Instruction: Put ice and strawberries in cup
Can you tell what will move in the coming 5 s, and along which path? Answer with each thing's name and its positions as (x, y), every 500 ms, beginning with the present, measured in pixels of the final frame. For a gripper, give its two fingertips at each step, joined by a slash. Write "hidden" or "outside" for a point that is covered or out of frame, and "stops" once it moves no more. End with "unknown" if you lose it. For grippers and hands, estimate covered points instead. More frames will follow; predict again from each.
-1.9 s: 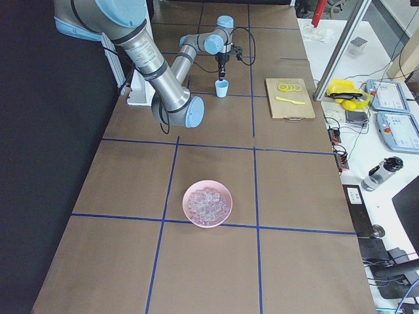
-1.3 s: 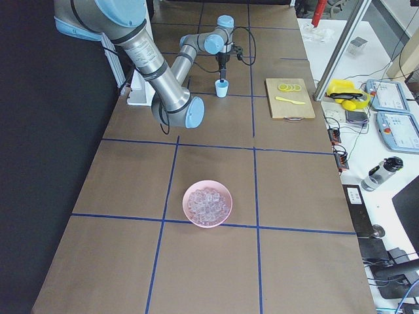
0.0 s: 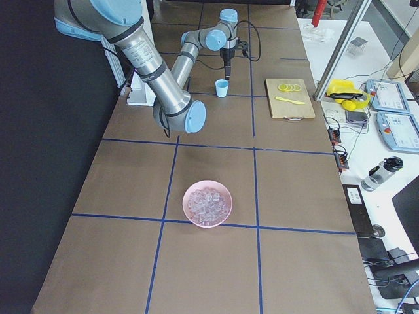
left gripper: outside outside outside (227, 36)/(227, 33) (225, 40)/(225, 38) stops
right gripper: (228, 80)/(228, 77) (235, 99)/(235, 95) (242, 117)/(242, 114) (247, 132)/(248, 128) (249, 138)/(250, 134) stops

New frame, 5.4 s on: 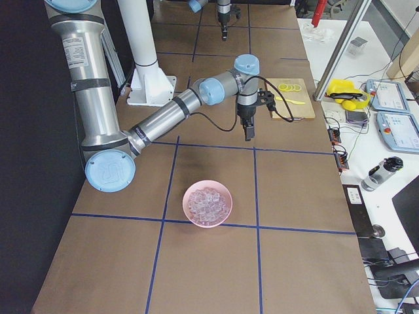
red strawberry: (225, 39) (223, 57) (222, 71) (221, 77) (221, 80) hidden hidden hidden hidden hidden hidden
left gripper: (225, 41)/(225, 39) (223, 59)/(223, 57) (222, 73)/(222, 71) (221, 78)/(221, 76) (222, 80)/(222, 78) (224, 74)/(224, 71) (226, 68)/(226, 65) (230, 47)/(230, 44) (232, 35)/(232, 32) outside outside
right gripper: (249, 141)/(251, 137) (253, 168)/(255, 163) (256, 187)/(257, 182) (255, 192)/(256, 188) (254, 199)/(256, 195) (254, 209)/(255, 204) (253, 218)/(254, 213) (253, 227)/(254, 221) (251, 230)/(252, 225) (248, 229)/(249, 223) (246, 227)/(246, 222)

